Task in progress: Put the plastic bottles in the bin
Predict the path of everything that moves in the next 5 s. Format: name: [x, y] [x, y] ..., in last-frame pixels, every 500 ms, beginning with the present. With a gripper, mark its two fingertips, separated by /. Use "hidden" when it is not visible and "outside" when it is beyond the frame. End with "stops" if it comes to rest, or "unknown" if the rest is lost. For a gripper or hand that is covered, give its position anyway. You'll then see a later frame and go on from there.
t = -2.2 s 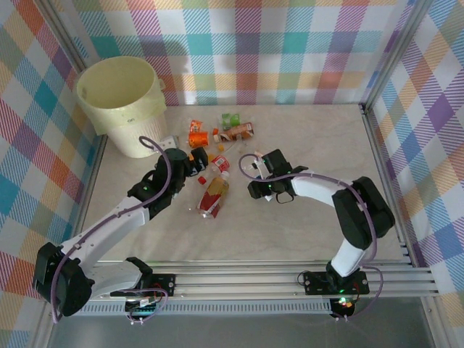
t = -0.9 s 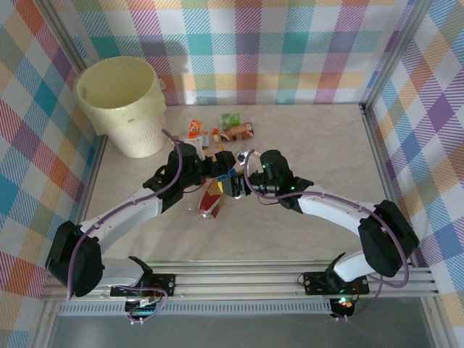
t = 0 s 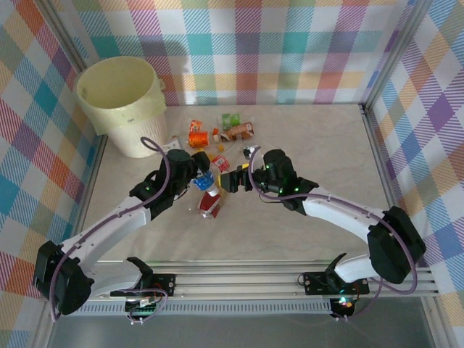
blue-label water bottle: [202, 178] [183, 161] [164, 122] [129, 73] [120, 71] [120, 72] hidden hidden hidden hidden hidden
robot's left gripper: [188, 162]/[202, 156] [164, 144]/[181, 138] [141, 103]/[159, 96] [100, 58]/[118, 47] [92, 66]/[105, 54] [91, 77]/[102, 55] [100, 80]/[116, 57] [138, 102]/[160, 86] [164, 161]/[189, 151] [175, 188]/[197, 183] [180, 195]/[199, 192]
robot's right gripper: [220, 176]/[237, 169] [235, 182]/[256, 184] [245, 176]/[267, 180] [245, 175]/[267, 178] [245, 176]/[266, 179] [244, 179]/[266, 181] [245, 179]/[266, 181] [249, 177]/[271, 182] [259, 176]/[281, 184] stops

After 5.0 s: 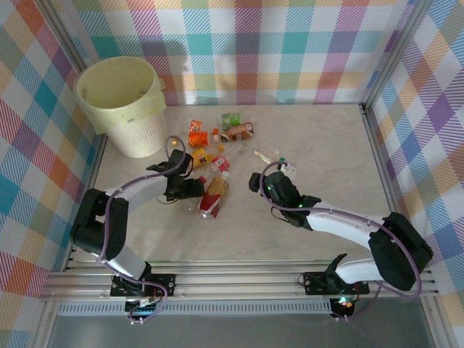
clear bottle with white cap: [191, 191] [190, 188] [180, 183] [162, 140] [125, 96] [99, 80] [93, 79] [97, 80] hidden hidden hidden
robot's left gripper: [180, 195]/[199, 192] [181, 196]/[197, 194] [177, 192]/[190, 189] [164, 148]/[176, 141] [128, 105]/[137, 93] [104, 89]/[110, 73] [96, 88]/[98, 69] [103, 96]/[106, 73] [105, 97]/[110, 69] [111, 89]/[124, 63] [134, 110]/[155, 94]
robot's right gripper: [256, 177]/[279, 185] [250, 179]/[273, 183] [243, 181]/[265, 182] [242, 180]/[264, 181] [237, 185]/[258, 180] [238, 186]/[258, 178] [237, 190]/[256, 181] [235, 191]/[254, 183] [235, 193]/[254, 184] [240, 188]/[261, 182] [242, 173]/[264, 169]

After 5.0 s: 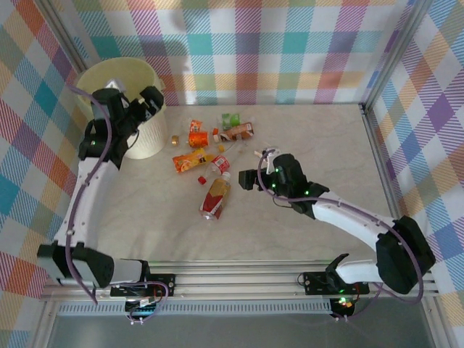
clear bottle with green neck label: [272, 157] [272, 157] [272, 157] [272, 157] [274, 157] [277, 160] [268, 165] [249, 166] [235, 166] [225, 169] [207, 163]
robot's left gripper: [134, 110]/[155, 93] [143, 172]/[161, 156] [150, 193]/[165, 174] [148, 195]/[163, 177] [156, 190]/[170, 173] [176, 181]/[189, 166] [203, 172]/[219, 163] [219, 161]/[235, 156] [220, 159]/[238, 153] [215, 161]/[228, 156] [196, 156]/[210, 150]
robot's right gripper: [242, 173]/[264, 170] [257, 163]/[280, 156] [270, 166]/[289, 156] [274, 169]/[286, 159] [278, 170]/[285, 164] [284, 169]/[292, 164] [270, 184]/[278, 179] [247, 185]/[254, 180] [232, 185]/[238, 180] [227, 189]/[239, 178] [242, 172]/[264, 158]

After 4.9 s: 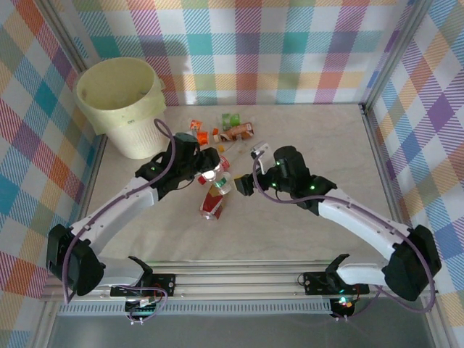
clear bottle with green neck label: [214, 173] [181, 123] [148, 84] [121, 72] [109, 80] [129, 96] stops
robot's left gripper: [200, 161]/[214, 155] [165, 127]/[180, 120] [124, 73]/[138, 61] [90, 71]/[101, 56] [89, 81]/[96, 63] [90, 86]/[98, 61] [106, 77]/[120, 52] [176, 128]/[198, 115] [195, 177]/[220, 172] [205, 193]/[229, 195] [209, 201]/[232, 207]
robot's right gripper: [236, 178]/[256, 163] [264, 165]/[291, 155] [267, 165]/[294, 157] [267, 168]/[294, 160] [263, 171]/[290, 163] [264, 170]/[291, 164] [264, 171]/[290, 169] [260, 169]/[286, 167] [259, 175]/[283, 173] [257, 179]/[281, 177] [251, 187]/[273, 182]

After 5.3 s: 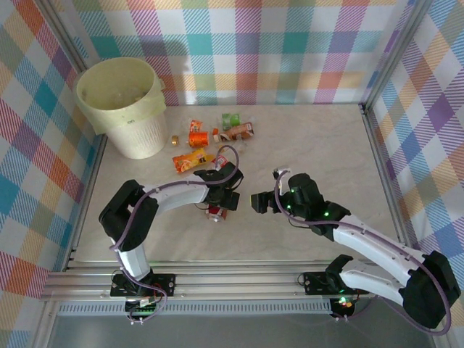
red and gold label bottle: [219, 198] [219, 198] [216, 196] [200, 183] [171, 159] [142, 132] [117, 104] [91, 77] [81, 77] [95, 93] [109, 102]
robot's left gripper: [208, 197]/[230, 203] [211, 198]/[228, 202] [210, 197]/[226, 200] [196, 185]/[211, 184] [165, 167]/[180, 161] [130, 121]/[145, 112] [98, 78]/[113, 67] [87, 78]/[100, 66] [82, 84]/[95, 72] [77, 94]/[95, 77] [76, 93]/[97, 73]
robot's right gripper: [252, 196]/[274, 190] [248, 207]/[266, 199] [242, 212]/[258, 201] [232, 213]/[246, 201] [217, 200]/[230, 187] [205, 184]/[219, 169] [211, 186]/[226, 171] [216, 186]/[232, 170] [217, 189]/[233, 173] stops

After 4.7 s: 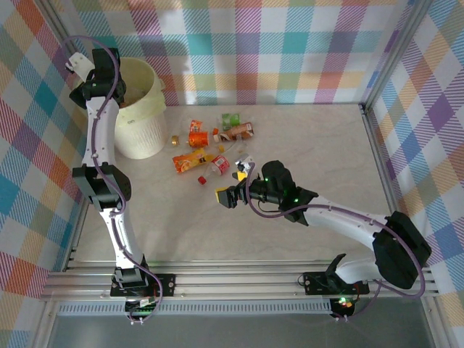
cola bottle with red cap: [222, 162] [222, 162] [222, 162] [222, 162] [228, 166] [235, 169] [238, 171] [237, 170] [236, 174] [225, 174] [206, 168]
robot's left gripper: [76, 95]/[95, 76] [80, 94]/[101, 72] [147, 116]/[169, 102] [196, 154]/[219, 150] [213, 163]/[234, 160] [227, 161]/[248, 165] [230, 156]/[249, 164] [236, 153]/[254, 158] [236, 159]/[248, 162] [231, 152]/[244, 154] [202, 140]/[214, 139]
robot's right gripper: [216, 191]/[232, 176] [215, 191]/[231, 177] [216, 185]/[234, 174] [233, 182]/[255, 178] [245, 186]/[268, 184] [251, 185]/[274, 183] [254, 187]/[277, 186] [254, 187]/[278, 186] [252, 188]/[276, 185] [239, 195]/[260, 184] [224, 194]/[242, 180]

